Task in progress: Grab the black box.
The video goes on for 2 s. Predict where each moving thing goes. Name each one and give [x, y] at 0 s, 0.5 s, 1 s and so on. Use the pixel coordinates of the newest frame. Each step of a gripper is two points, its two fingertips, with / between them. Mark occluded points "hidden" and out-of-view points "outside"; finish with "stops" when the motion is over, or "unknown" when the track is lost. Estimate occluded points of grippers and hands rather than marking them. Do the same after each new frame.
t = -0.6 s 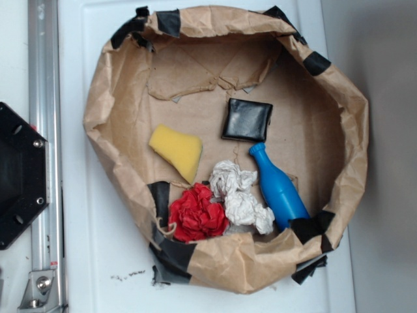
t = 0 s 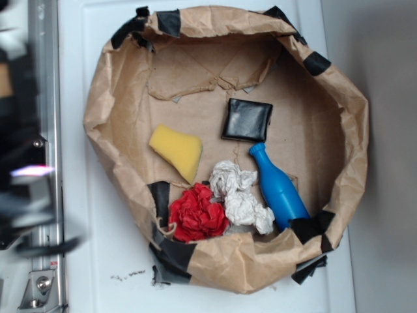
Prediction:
black leather box: [247, 121] [247, 121] [254, 120] [267, 119] hidden
blue plastic bottle: [281, 193] [281, 193] [287, 190] [296, 188] [275, 197]
crumpled white paper: [240, 198] [240, 198] [246, 199] [250, 203] [225, 210]
crumpled red paper: [197, 214] [197, 214] [199, 212] [197, 210] [179, 218]
robot's right gripper: [4, 124]/[10, 227] [156, 89]/[158, 168] [226, 99]/[227, 160] [281, 112]/[275, 161] [240, 138]/[233, 187]

